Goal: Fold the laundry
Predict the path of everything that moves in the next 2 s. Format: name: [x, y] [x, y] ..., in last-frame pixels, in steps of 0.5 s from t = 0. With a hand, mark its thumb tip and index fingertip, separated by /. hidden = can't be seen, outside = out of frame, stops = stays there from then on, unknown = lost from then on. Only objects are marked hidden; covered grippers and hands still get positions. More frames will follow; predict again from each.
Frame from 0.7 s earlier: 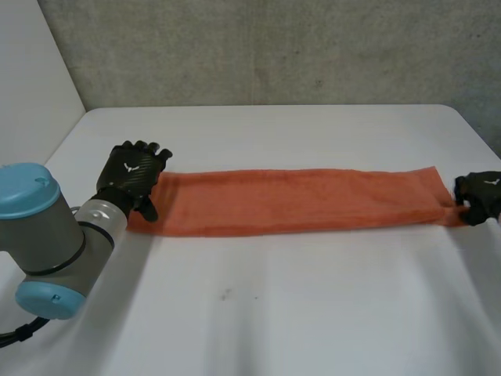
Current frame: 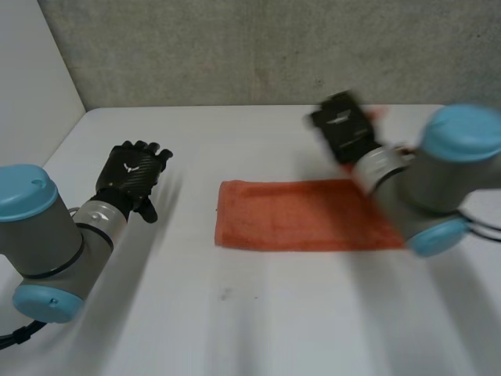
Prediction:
orange towel: [321, 210] [297, 213] [297, 213] [278, 215] [265, 212]
left hand: [153, 220]/[170, 154] [157, 224]/[175, 157] [230, 217]/[263, 151] [185, 206]/[199, 137] [204, 197]/[218, 126]
right hand: [335, 149]/[311, 121] [301, 214]/[264, 159] [380, 233]/[375, 213] [316, 192]/[294, 150] [278, 205]/[249, 139]

